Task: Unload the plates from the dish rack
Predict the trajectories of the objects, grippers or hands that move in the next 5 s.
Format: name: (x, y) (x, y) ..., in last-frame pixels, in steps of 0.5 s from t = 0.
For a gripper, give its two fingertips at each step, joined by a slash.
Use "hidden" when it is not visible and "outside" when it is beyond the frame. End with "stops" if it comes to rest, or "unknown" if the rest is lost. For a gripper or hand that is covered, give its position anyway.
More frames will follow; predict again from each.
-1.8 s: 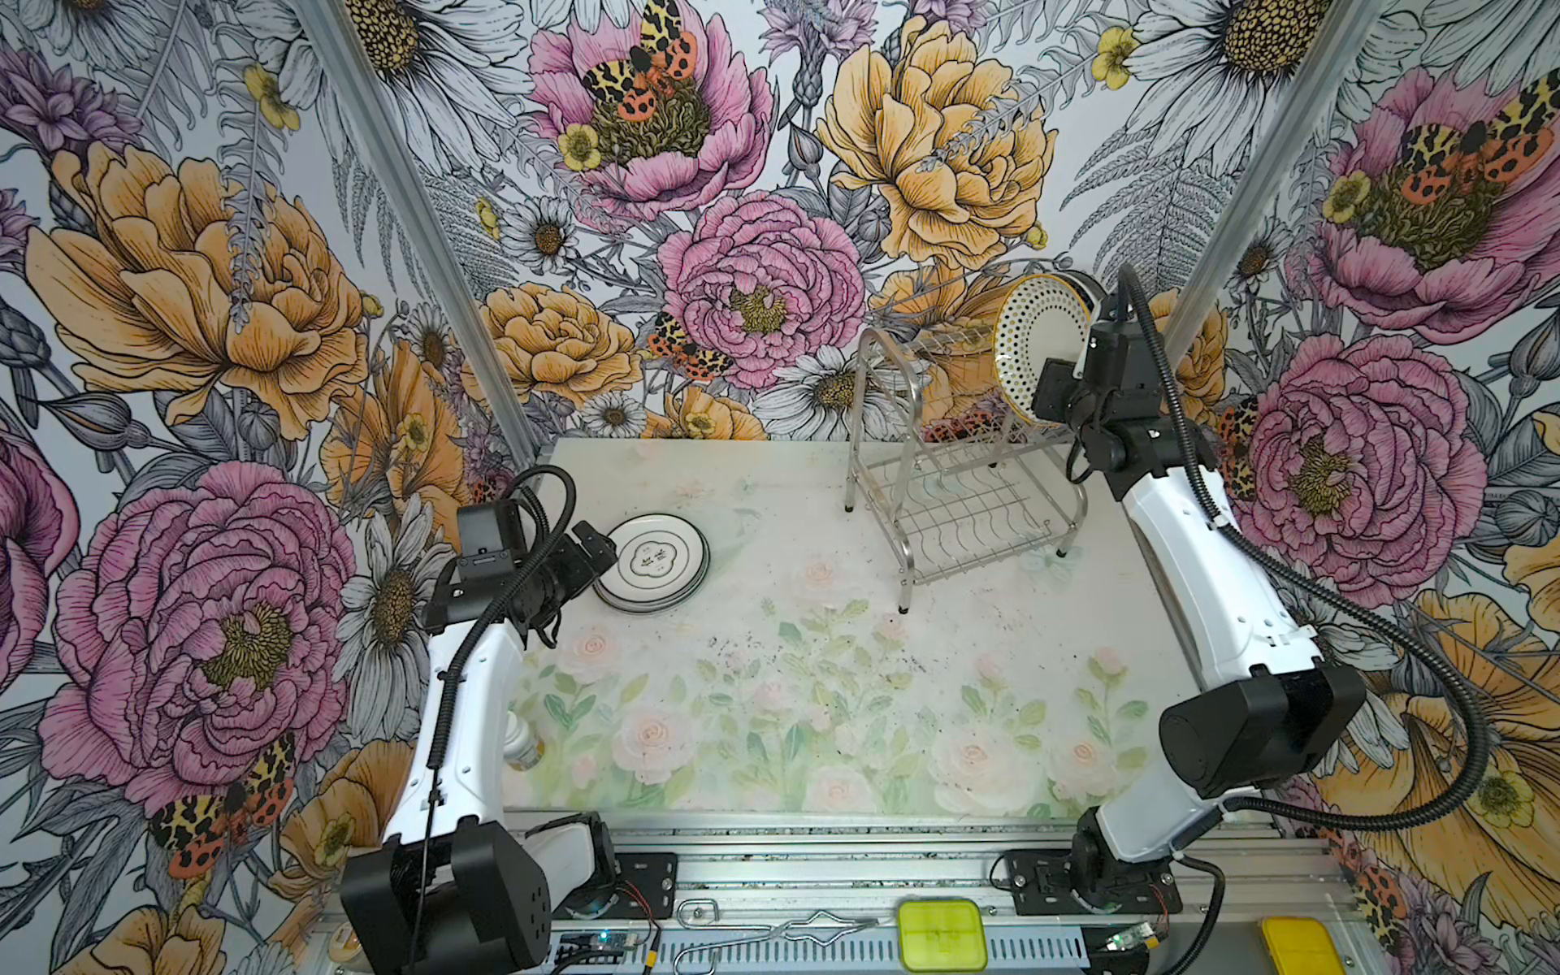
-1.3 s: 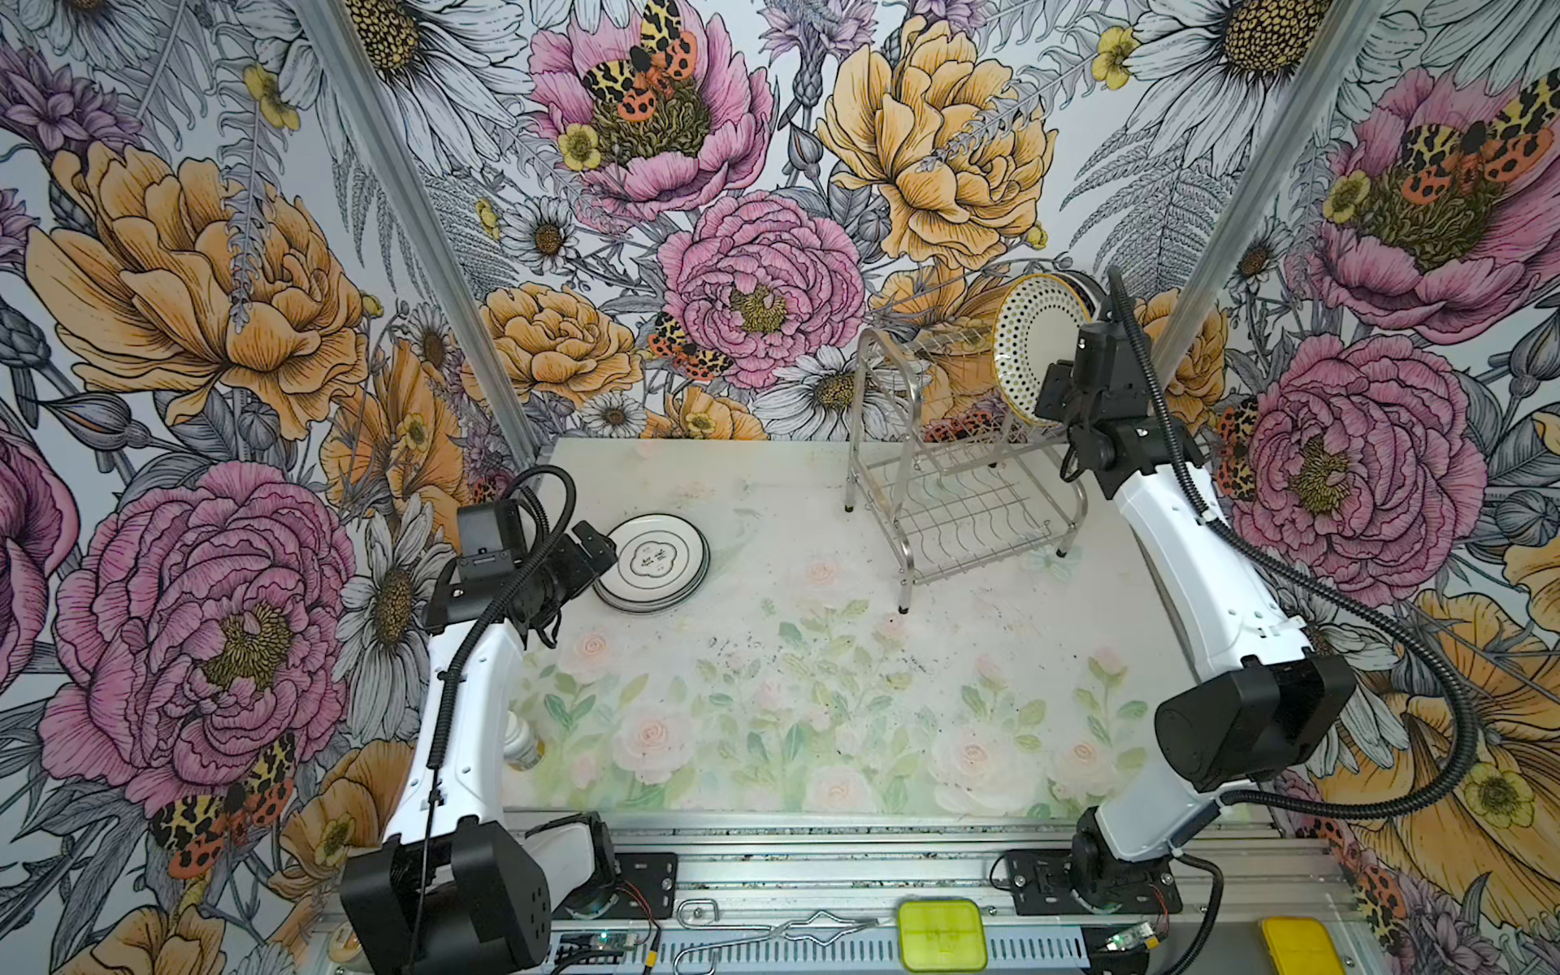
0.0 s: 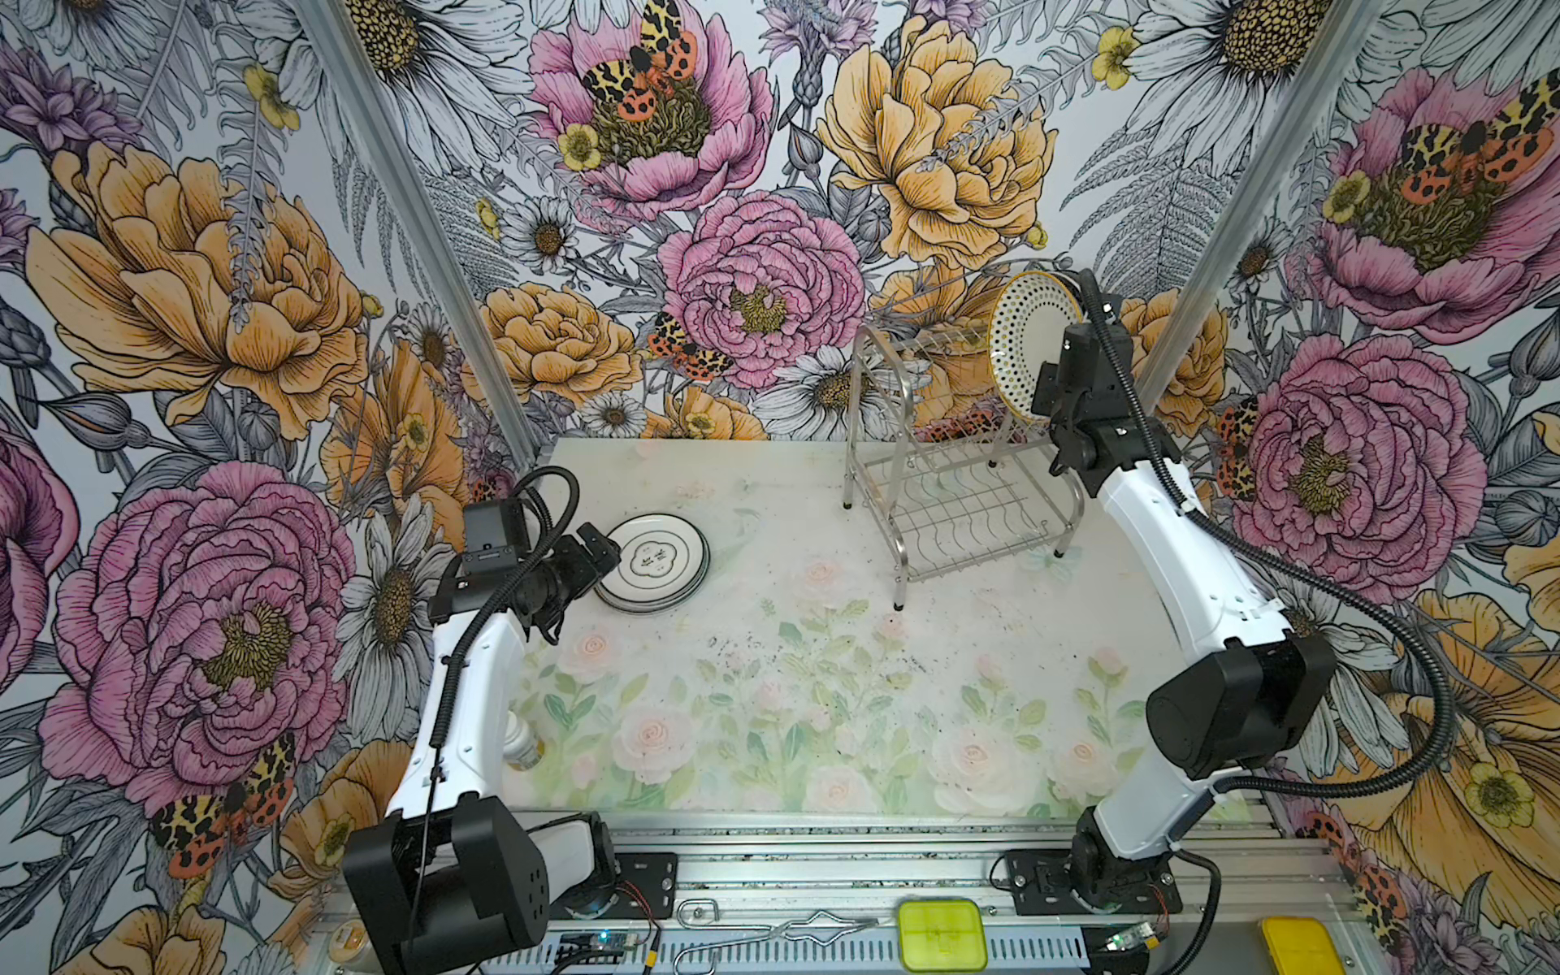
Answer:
yellow-rimmed dotted plate: (1038, 346) (1036, 346) (1043, 346) (1040, 344) (1036, 343) (1036, 337) (1051, 319) (1060, 336) (1055, 411) (1026, 502) (982, 563)
robot's left gripper: (572, 592)/(618, 548) (573, 593)/(619, 549) (574, 594)/(619, 550) (574, 594)/(619, 550) (575, 594)/(621, 550) (576, 596)/(622, 553) (578, 600)/(623, 556) (580, 598)/(626, 555) (609, 594)/(658, 557) (648, 594)/(701, 564) (702, 607)/(757, 585)
robot's right gripper: (1077, 369)/(1085, 370) (1078, 368)/(1085, 369) (1089, 365)/(1096, 366) (1092, 358)/(1099, 359) (1101, 345)/(1106, 346) (1097, 341)/(1102, 342) (1099, 334)/(1104, 336) (1132, 336)/(1136, 339) (1134, 435)/(1138, 438) (1091, 525)/(1093, 527) (1041, 579)/(1044, 582)

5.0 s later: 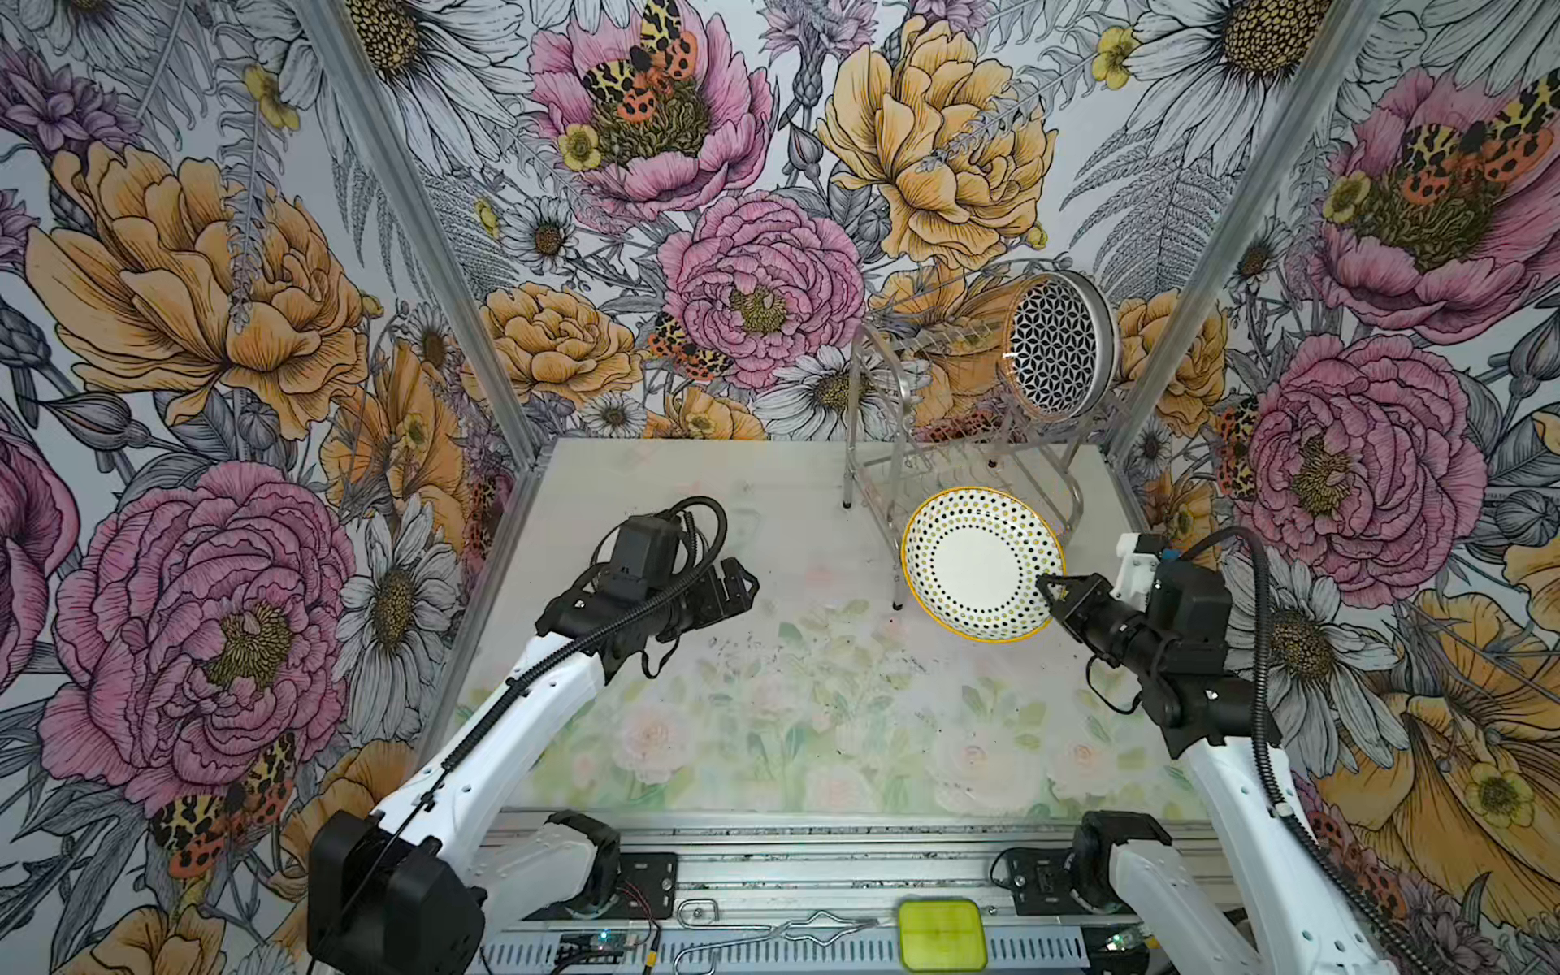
yellow-rimmed dotted plate: (982, 563) (943, 600) (901, 632) (870, 622) (852, 610) (847, 611) (822, 621) (776, 633) (760, 632) stops
robot's left gripper: (702, 607)/(757, 585) (737, 607)/(790, 586) (758, 602)/(805, 582) (776, 614)/(812, 599) (789, 617)/(803, 610) (791, 614)/(795, 613) (767, 628)/(770, 627) (712, 645)/(715, 643) stops
robot's right gripper: (1041, 579)/(1044, 582) (1003, 608)/(1006, 611) (956, 629)/(959, 631) (923, 616)/(926, 617) (902, 600)/(905, 601) (899, 599)/(901, 600) (878, 583)/(896, 590) (892, 576)/(914, 583) (922, 586)/(947, 594) (933, 583)/(958, 592) (943, 586)/(969, 595)

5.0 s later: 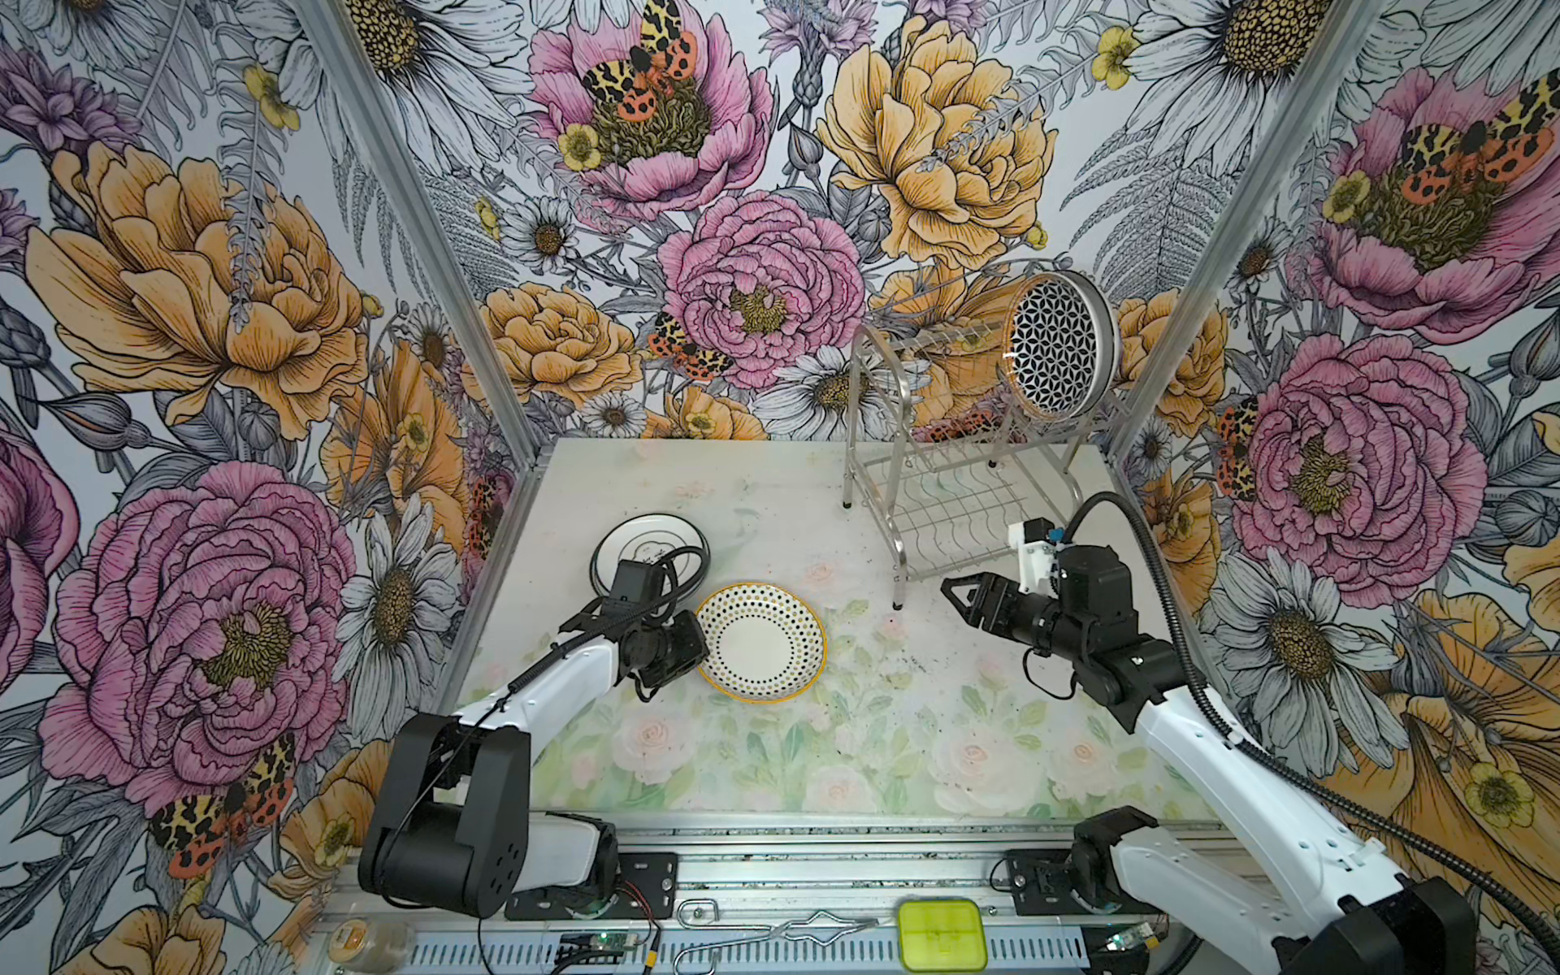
robot's left gripper: (705, 654)/(709, 652) (704, 655)/(714, 648) (691, 664)/(720, 646) (660, 653)/(694, 630) (657, 611)/(693, 588) (664, 603)/(701, 581) stops
robot's right gripper: (943, 586)/(969, 595) (954, 559)/(985, 563) (990, 511)/(1036, 509) (1061, 443)/(1128, 449) (1066, 354)/(1132, 365) (1071, 356)/(1133, 369) (1064, 362)/(1121, 375) (1066, 357)/(1116, 369) (1079, 359)/(1114, 367) (1093, 357)/(1117, 363) (1082, 365)/(1118, 374)

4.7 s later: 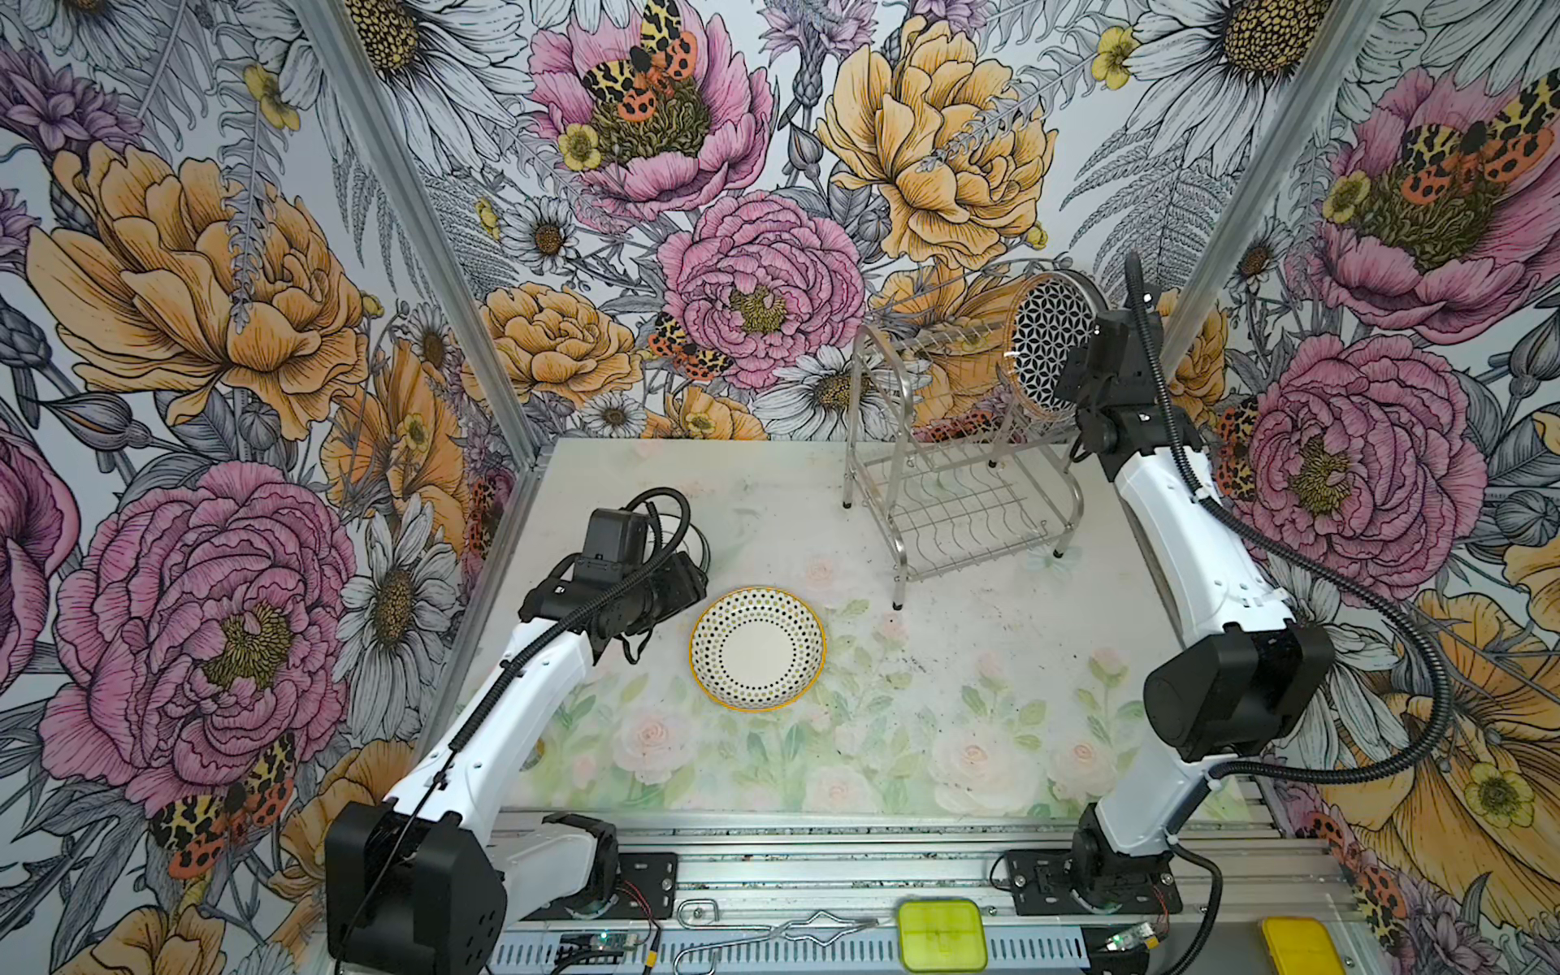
robot's right gripper: (1091, 356)/(1118, 363) (1086, 372)/(1126, 383) (1073, 364)/(1114, 380) (1055, 361)/(1094, 378) (1058, 355)/(1097, 372) (1064, 377)/(1105, 393) (1064, 366)/(1103, 380) (1073, 369)/(1102, 378) (1089, 377)/(1096, 379) stops

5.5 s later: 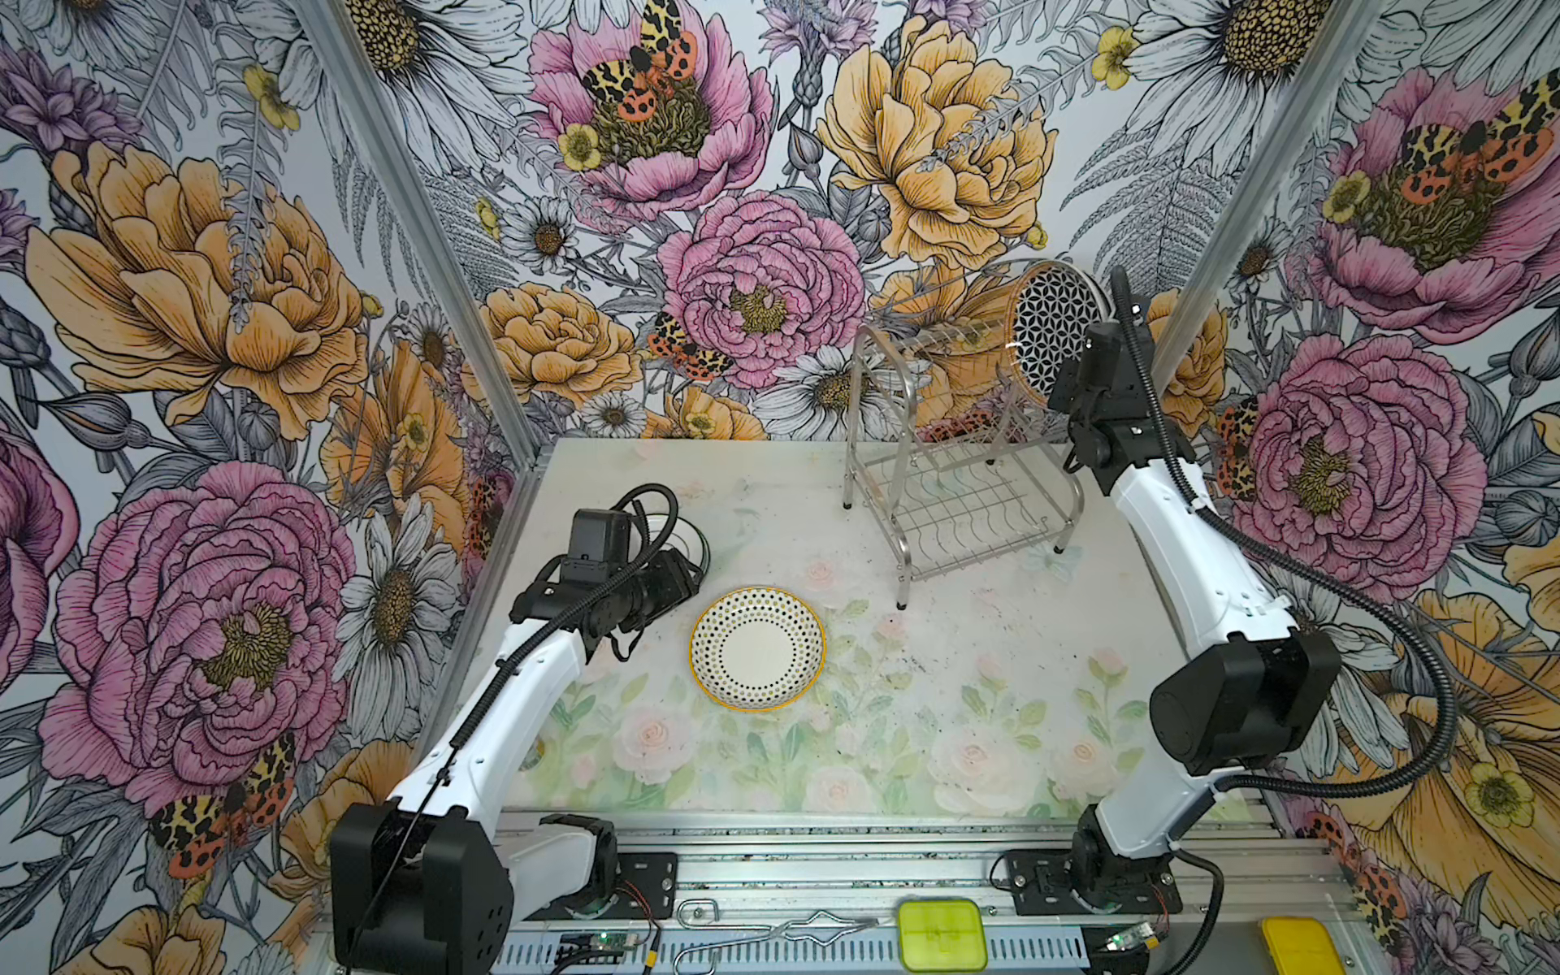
black-and-white geometric plate: (1058, 332) (1062, 327) (1065, 323) (1068, 319) (1059, 323) (1041, 350) (1014, 433) (960, 535) (878, 589) (846, 592) (823, 595)
robot's left gripper: (670, 595)/(701, 574) (674, 596)/(705, 576) (679, 597)/(711, 578) (683, 599)/(714, 580) (689, 598)/(720, 580) (698, 596)/(730, 579) (713, 599)/(747, 584) (720, 601)/(755, 587) (757, 599)/(789, 588) (752, 599)/(782, 587) (761, 605)/(779, 596)
robot's right gripper: (1102, 367)/(1108, 368) (1108, 361)/(1114, 362) (1113, 353)/(1119, 354) (1126, 339)/(1131, 341) (1102, 357)/(1107, 359) (1093, 380)/(1096, 382) (1068, 473)/(1070, 475) (1008, 571)/(1011, 573) (930, 609)/(933, 611) (899, 607)/(903, 609) (873, 604)/(876, 606)

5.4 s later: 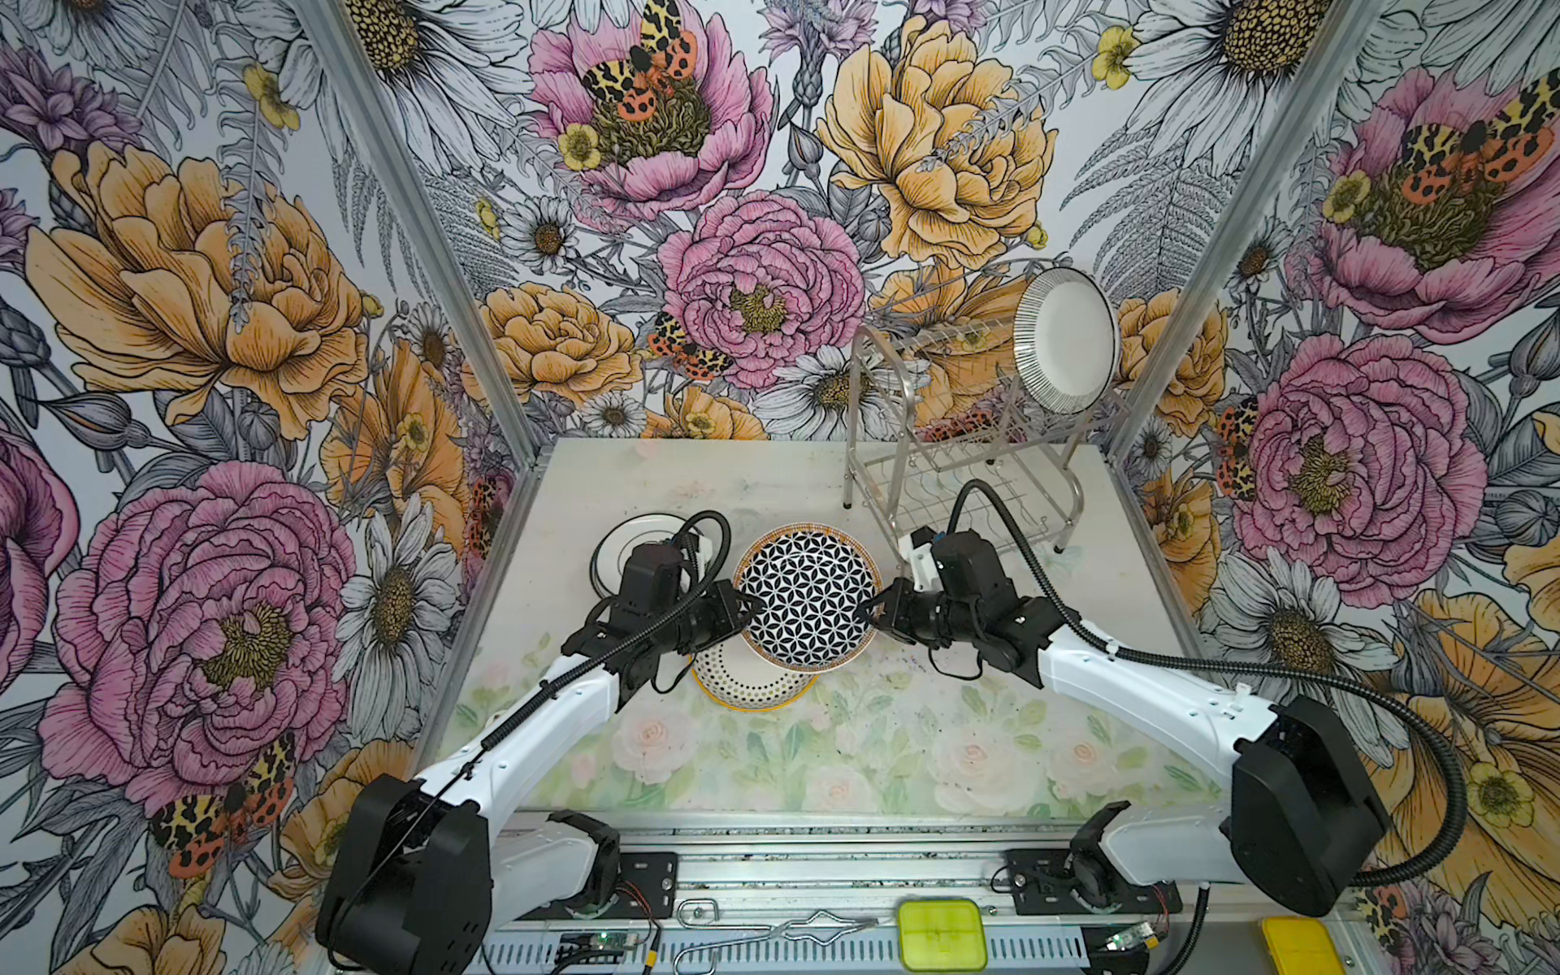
black-and-white geometric plate: (807, 597) (760, 624) (753, 639) stops
robot's left gripper: (756, 606)/(759, 604) (712, 637)/(716, 634) (702, 655)/(705, 652) (710, 659)/(714, 657) (710, 656)/(714, 653) (704, 651)/(715, 644) (691, 653)/(717, 638) (640, 646)/(695, 617) (626, 618)/(682, 587) (620, 610)/(676, 577) (618, 608)/(674, 574)
robot's right gripper: (859, 609)/(862, 610) (855, 580)/(871, 589) (896, 569)/(919, 570) (1018, 485)/(1056, 487) (1097, 439)/(1147, 452) (1121, 420)/(1179, 436) (1118, 414)/(1178, 430) (1117, 376)/(1179, 389) (1098, 329)/(1155, 338) (1090, 337)/(1134, 343) (1100, 343)/(1123, 347)

